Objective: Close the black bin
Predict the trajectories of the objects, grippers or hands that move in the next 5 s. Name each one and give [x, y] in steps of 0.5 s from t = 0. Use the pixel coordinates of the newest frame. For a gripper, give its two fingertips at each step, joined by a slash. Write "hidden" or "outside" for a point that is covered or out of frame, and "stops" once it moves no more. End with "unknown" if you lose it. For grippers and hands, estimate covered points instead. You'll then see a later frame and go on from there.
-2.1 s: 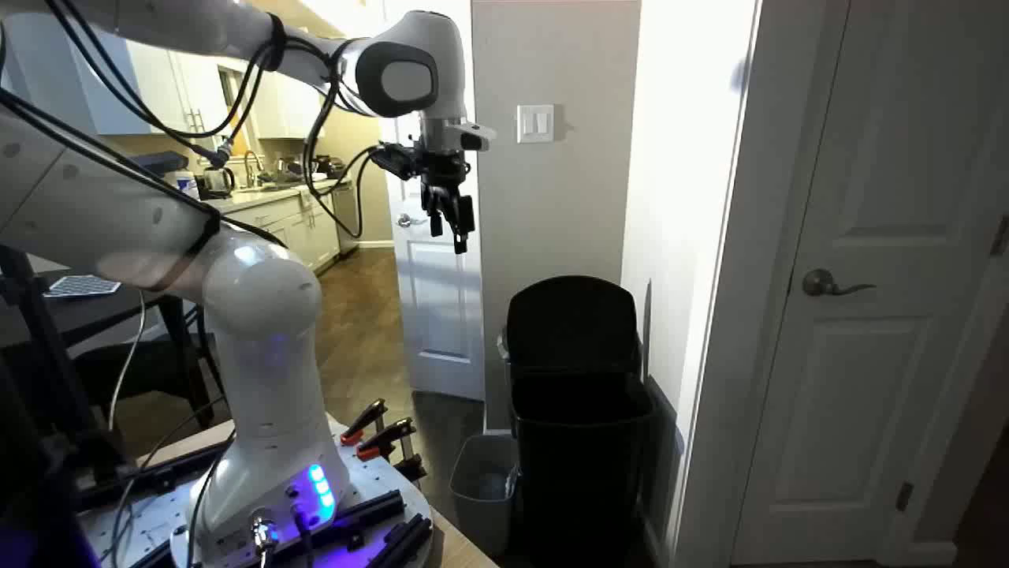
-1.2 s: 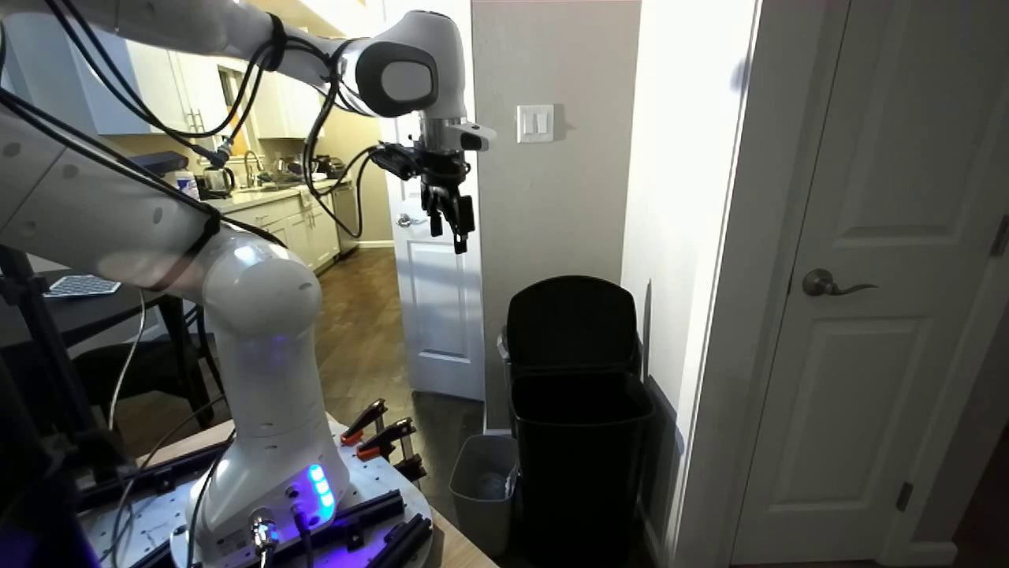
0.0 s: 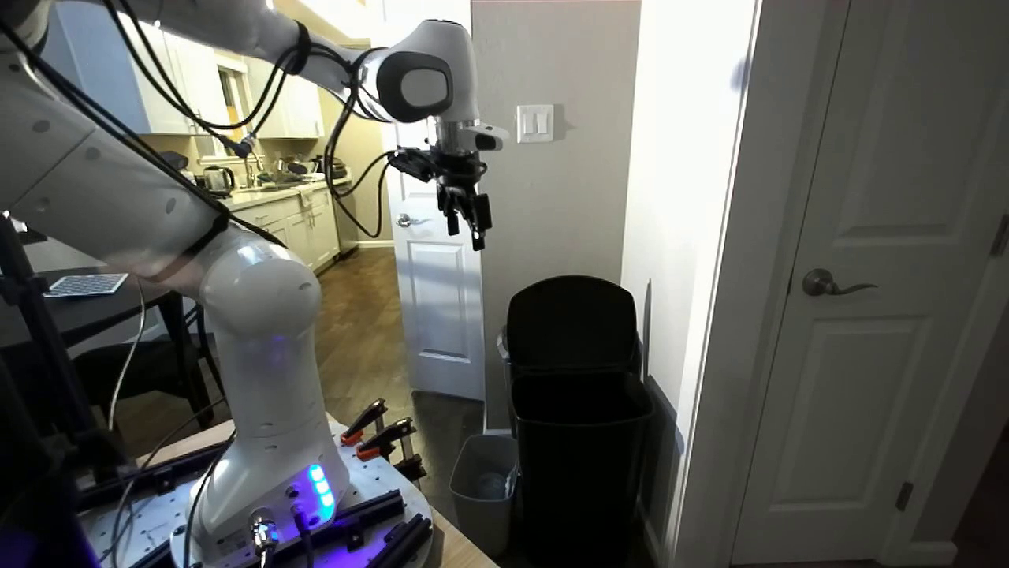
gripper: [478, 250]/[456, 237] [518, 236]/[495, 231] [547, 220]/[522, 222] [550, 213]/[525, 215] [551, 213]/[526, 216] [556, 215]/[531, 218] [560, 225]/[537, 227] [558, 237]/[535, 238] [556, 247]/[534, 246] [558, 252]/[536, 251] [569, 240]/[547, 237]

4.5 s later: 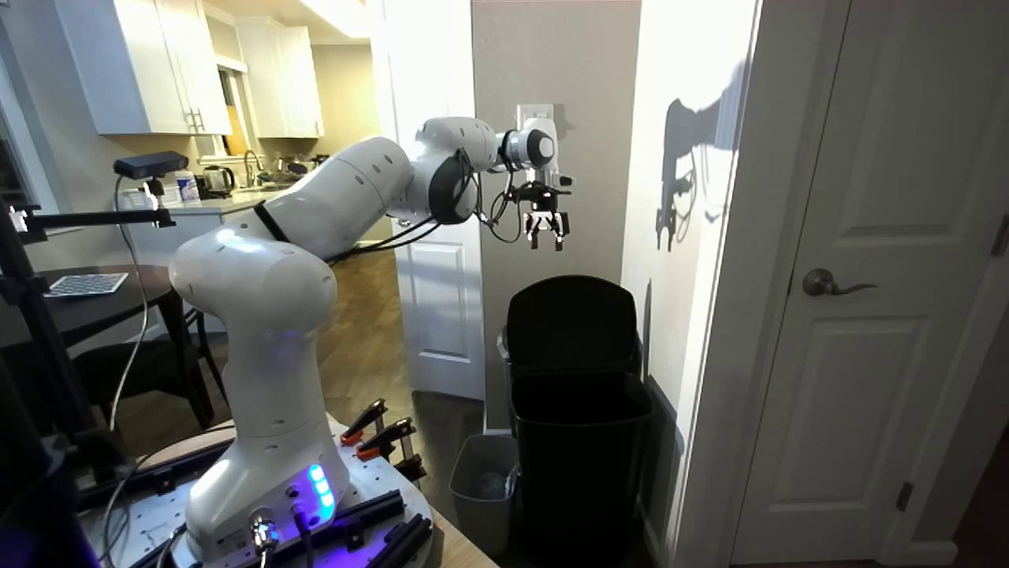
gripper: [559, 251]/[537, 250] [570, 240]/[548, 237] [573, 246]/[551, 243] [572, 254]/[549, 252] [572, 258]/[548, 257] [569, 262]/[548, 258] [569, 274]/[553, 268] [566, 280]/[553, 275] [557, 279]/[544, 274] [543, 282]/[532, 274] [541, 284]/[529, 276]

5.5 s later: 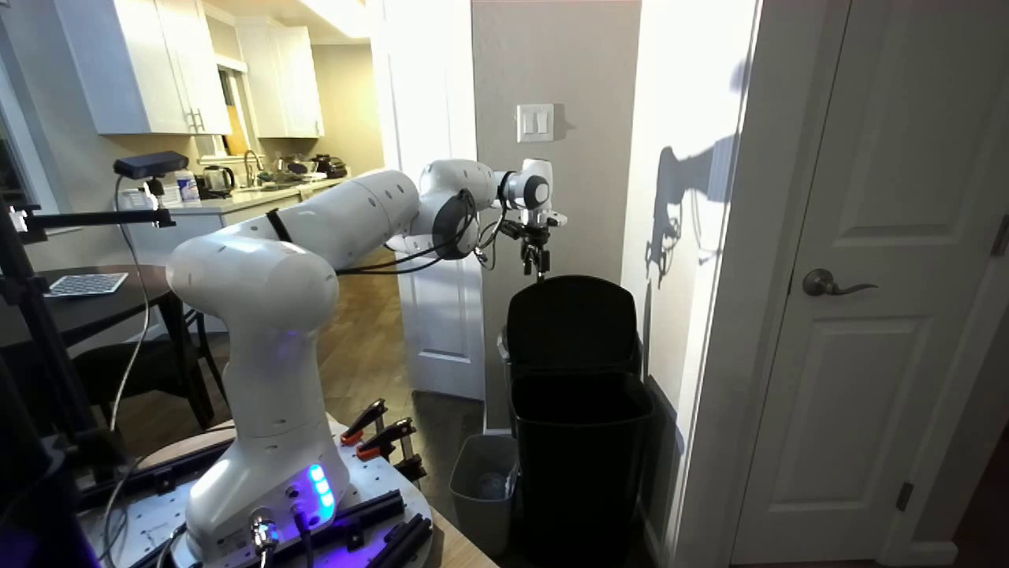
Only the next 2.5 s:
black bin lid: [572, 325] [572, 325] [573, 327] [575, 333] [577, 339] [581, 382]
gripper: [541, 284]/[529, 276] [541, 300]/[530, 291] [553, 300]/[542, 291] [567, 301]/[559, 294] [567, 311]/[563, 308] [563, 315]/[560, 317]

